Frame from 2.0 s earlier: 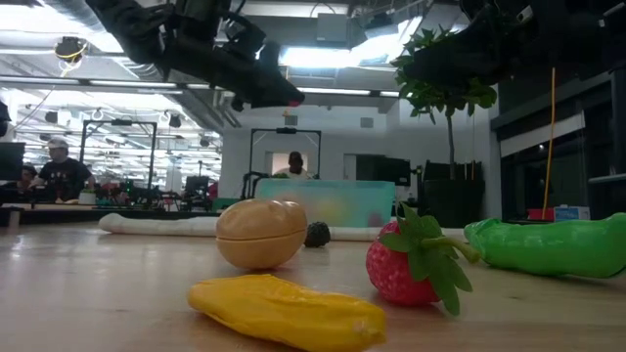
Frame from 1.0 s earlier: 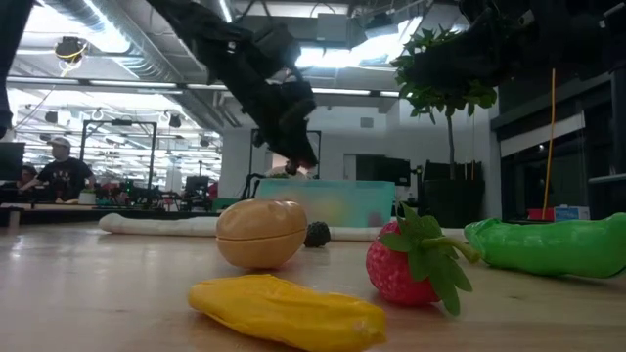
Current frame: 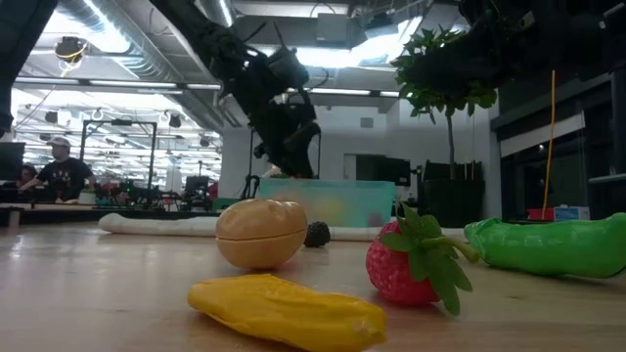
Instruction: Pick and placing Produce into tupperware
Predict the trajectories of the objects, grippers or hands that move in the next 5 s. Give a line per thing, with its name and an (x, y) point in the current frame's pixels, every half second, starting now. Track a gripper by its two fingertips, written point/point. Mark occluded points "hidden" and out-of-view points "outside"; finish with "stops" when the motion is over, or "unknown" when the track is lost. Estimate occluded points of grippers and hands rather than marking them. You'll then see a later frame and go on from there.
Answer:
robot's left gripper: (306, 179)/(311, 179) (305, 182)/(311, 183) (304, 172)/(312, 174) (308, 129)/(313, 128) (245, 67)/(241, 59) (205, 52)/(198, 43) (187, 36)/(179, 28) (140, 3)/outside (124, 5)/outside (120, 13)/(117, 12) (118, 15)/(118, 15)
robot's right gripper: (417, 66)/(406, 78) (417, 67)/(407, 80) (417, 69)/(407, 81) (423, 87)/(413, 99) (442, 81)/(430, 95) (500, 77)/(484, 94) (555, 29)/(531, 58) (526, 35)/(533, 65) (527, 109)/(548, 125) (559, 124)/(581, 140) (518, 141)/(543, 154)

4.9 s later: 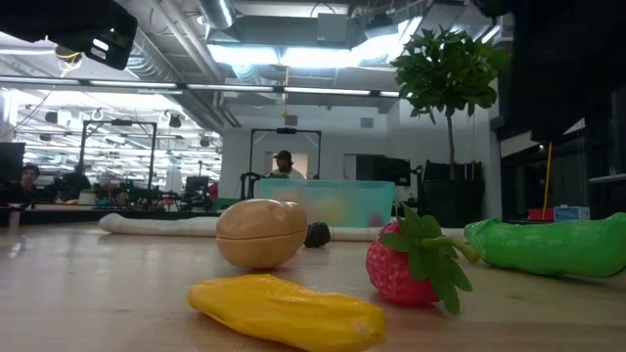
green toy pea pod: (551, 246) (548, 246) (545, 246) (537, 246) (521, 246) (518, 245) (517, 244) (485, 171) (452, 98) (429, 74) (410, 63)
robot's left gripper: (118, 15)/(118, 15) (121, 23)/(113, 19) (124, 26)/(109, 18) (127, 27)/(106, 16) (128, 28)/(105, 15) (125, 26)/(109, 17) (121, 24)/(113, 19) (118, 22)/(116, 21) (120, 23)/(114, 20) (124, 25)/(110, 17) (146, 37)/(131, 28)
robot's right gripper: (525, 135)/(550, 148) (514, 181)/(540, 188) (522, 223)/(548, 224) (509, 261)/(537, 256) (499, 291)/(528, 286) (498, 292)/(527, 287) (501, 281)/(523, 276) (453, 177)/(473, 180) (428, 90)/(441, 95) (407, 101)/(415, 114) (400, 75)/(398, 87)

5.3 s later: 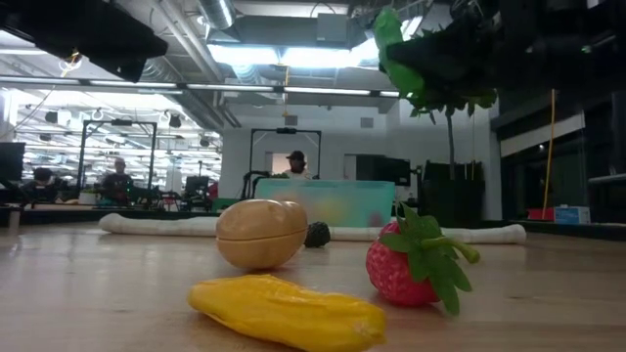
green toy pea pod: (398, 56) (386, 75) (384, 103) (375, 108) (357, 112) (344, 145) (343, 179) (346, 199) (349, 209) stops
robot's left gripper: (164, 48)/(151, 38) (190, 64)/(184, 59) (216, 84)/(215, 82) (226, 94)/(226, 94) (228, 99)/(228, 98) (224, 110)/(223, 109) (223, 111)/(223, 110) (222, 112)/(222, 112) (222, 114)/(221, 113) (219, 111)/(218, 110) (215, 106)/(212, 104)
robot's right gripper: (386, 55)/(381, 67) (373, 79)/(371, 87) (372, 109)/(377, 115) (372, 121)/(378, 129) (345, 122)/(354, 130) (333, 147)/(343, 155) (334, 184)/(345, 190) (337, 189)/(352, 196) (319, 164)/(333, 174) (302, 131)/(311, 139) (288, 102)/(294, 109)

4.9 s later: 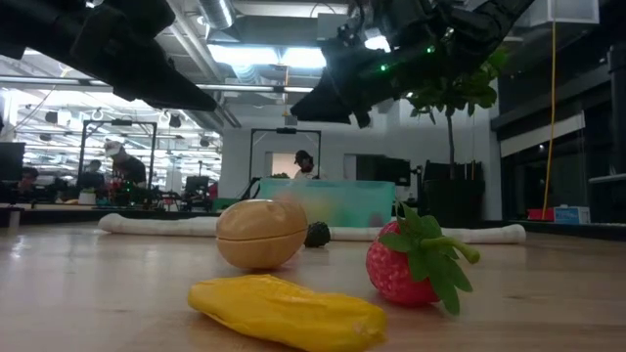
robot's left gripper: (216, 107)/(213, 105) (209, 102)/(205, 99) (206, 98)/(203, 96) (205, 99)/(196, 89) (194, 80)/(167, 48) (146, 92)/(129, 59) (88, 92)/(81, 52) outside outside outside outside
robot's right gripper: (293, 113)/(299, 119) (301, 63)/(307, 70) (364, 63)/(363, 72) (367, 70)/(364, 79) (368, 67)/(365, 77) (367, 64)/(364, 73) (367, 62)/(364, 71) (372, 64)/(368, 74) (378, 66)/(372, 76) stops

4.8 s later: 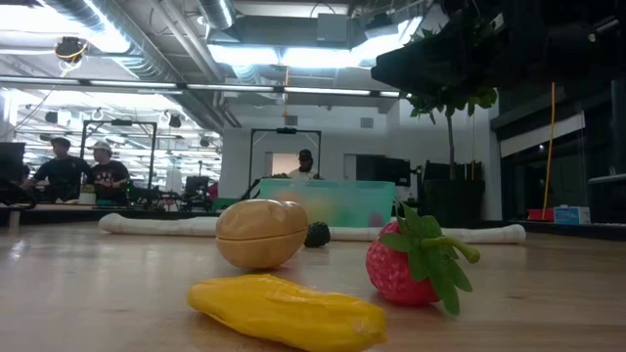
round orange toy fruit: hidden hidden hidden hidden hidden hidden hidden hidden hidden (155, 30) (206, 66)
robot's left gripper: outside outside outside outside outside outside outside (96, 135)/(128, 121) (154, 36)/outside (193, 33)/(221, 10) (216, 68)/(247, 55)
robot's right gripper: (378, 65)/(372, 75) (378, 67)/(372, 77) (379, 73)/(373, 83) (381, 83)/(375, 91) (382, 88)/(376, 96) (382, 90)/(376, 98) (382, 90)/(376, 98) (380, 77)/(374, 86) (378, 68)/(373, 78) (374, 60)/(370, 71) (372, 64)/(370, 74)

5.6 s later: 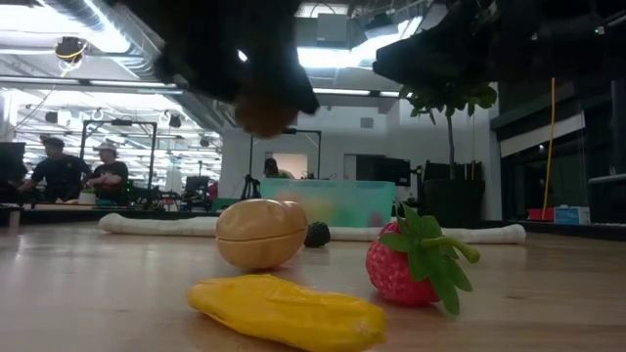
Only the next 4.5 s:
round orange toy fruit: (266, 109) (309, 119) (351, 130) (380, 133) (372, 138) (346, 136) (324, 144) (304, 156) stops
robot's left gripper: (278, 110)/(310, 107) (337, 138)/(365, 141) (377, 139)/(401, 140) (391, 130)/(412, 128) (379, 136)/(396, 136) (352, 142)/(367, 142) (324, 153)/(337, 154) (309, 166)/(321, 166) (308, 162)/(320, 163) (306, 161)/(317, 161)
robot's right gripper: (377, 58)/(373, 70) (387, 50)/(381, 62) (458, 51)/(451, 62) (478, 68)/(469, 78) stops

